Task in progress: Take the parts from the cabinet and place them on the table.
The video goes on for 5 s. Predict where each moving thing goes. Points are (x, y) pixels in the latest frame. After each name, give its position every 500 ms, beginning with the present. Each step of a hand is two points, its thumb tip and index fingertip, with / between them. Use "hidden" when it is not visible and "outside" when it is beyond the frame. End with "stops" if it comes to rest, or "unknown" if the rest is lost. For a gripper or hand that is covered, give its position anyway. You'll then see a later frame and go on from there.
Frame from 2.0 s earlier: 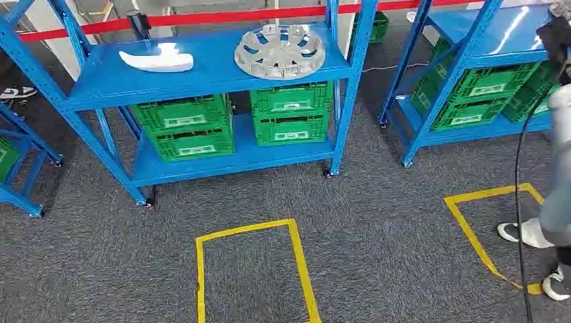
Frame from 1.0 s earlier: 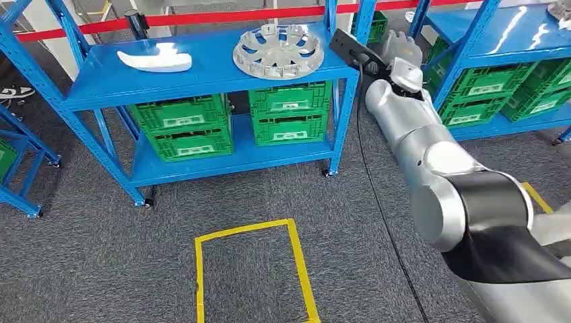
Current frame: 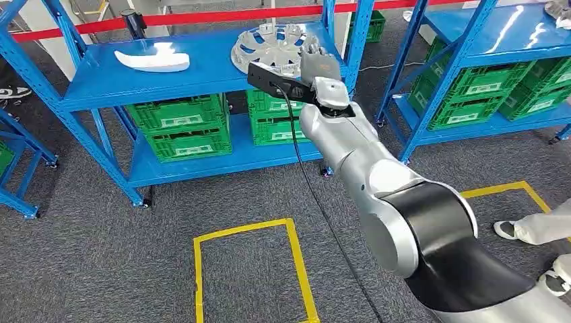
silver wheel hubcap: (277, 52) (277, 52) (277, 52) (276, 54) (276, 57) (273, 62) (279, 64) (282, 70) (285, 76) (289, 80) (287, 85)
right robot hand: (297, 59)/(305, 39) (297, 59)/(305, 39) (297, 59)/(304, 39) (301, 62)/(308, 42) (305, 65)/(312, 46) (303, 69)/(310, 50) stops

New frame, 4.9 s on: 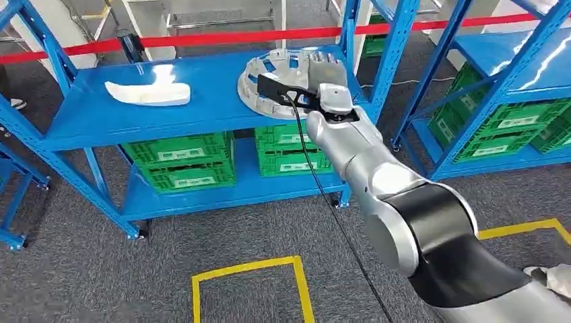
silver wheel hubcap: (287, 84) (288, 88) (295, 93) (300, 98) (305, 103) (308, 109) (307, 115) stops
right robot hand: (304, 71)/(311, 53) (303, 72)/(310, 54) (300, 74)/(307, 56) (300, 74)/(307, 56) (297, 74)/(304, 56) (297, 74)/(304, 55) (299, 76)/(307, 57) (311, 99)/(318, 81) (318, 117)/(325, 99) (318, 126)/(325, 108) (317, 133)/(323, 117)

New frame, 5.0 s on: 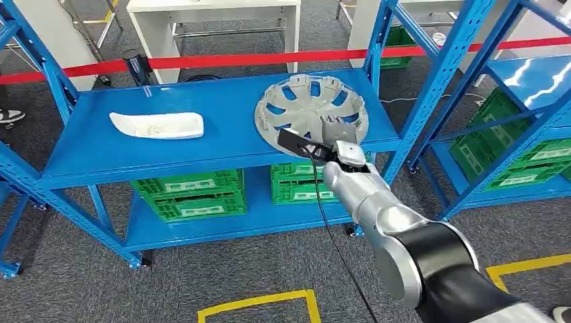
right robot hand: (317, 133)/(323, 117) (319, 140)/(327, 128) (322, 141)/(329, 130) (325, 142)/(331, 131) (328, 138)/(335, 127) (330, 130)/(337, 117) (330, 128)/(337, 115) (329, 126)/(336, 113) (327, 125)/(335, 111) (331, 128)/(338, 115) (330, 131)/(337, 117)

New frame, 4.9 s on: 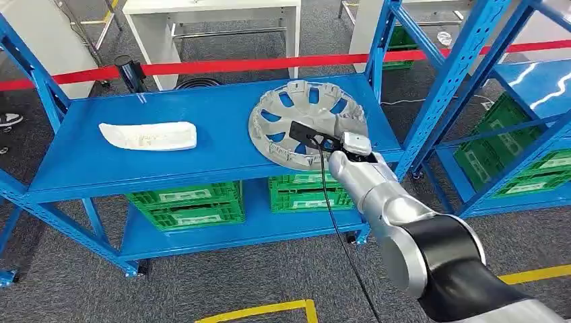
silver wheel hubcap: (307, 126) (307, 126) (307, 126) (307, 126) (307, 127) (306, 129) (306, 131) (319, 133) (333, 132) (335, 127) (330, 123)
right robot hand: (331, 130)/(338, 117) (325, 133)/(331, 119) (312, 145)/(313, 130) (306, 153)/(302, 141) (305, 155)/(301, 144) (306, 156)/(302, 145) (306, 156)/(302, 146) (308, 154)/(306, 144) (313, 151)/(313, 140) (318, 132)/(319, 118) (317, 111)/(321, 93)

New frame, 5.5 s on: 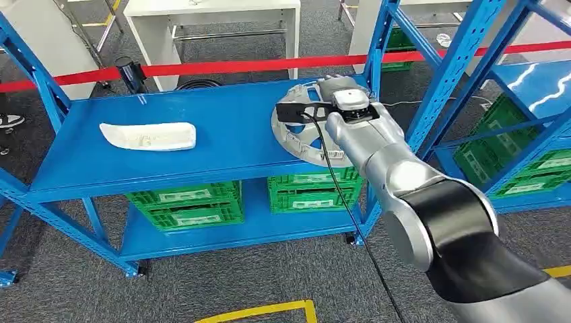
silver wheel hubcap: (330, 123) (330, 123) (330, 123) (330, 123) (330, 123) (330, 123) (331, 124) (333, 129) (333, 136) stops
right robot hand: (315, 99)/(319, 79) (314, 95)/(319, 77) (332, 106)/(337, 90) (336, 127)/(336, 111) (338, 138)/(335, 123) (338, 141)/(334, 126) (338, 143)/(334, 128) (339, 145)/(334, 131) (339, 147)/(334, 133) (338, 145)/(334, 132) (343, 146)/(339, 133)

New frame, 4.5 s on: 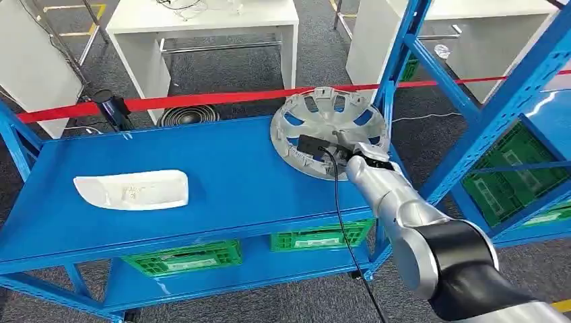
silver wheel hubcap: (330, 134) (329, 135) (328, 132) (331, 128) (332, 126) (334, 123) (334, 116) (326, 117) (328, 114) (329, 110) (329, 107)
right robot hand: (338, 145)/(334, 132) (343, 146)/(339, 133) (342, 148)/(339, 137) (340, 149)/(338, 138) (337, 147)/(336, 135) (331, 140)/(330, 128) (310, 117)/(308, 104) (299, 114)/(297, 102) (300, 112)/(298, 99) (299, 106)/(297, 93) (299, 103)/(297, 90)

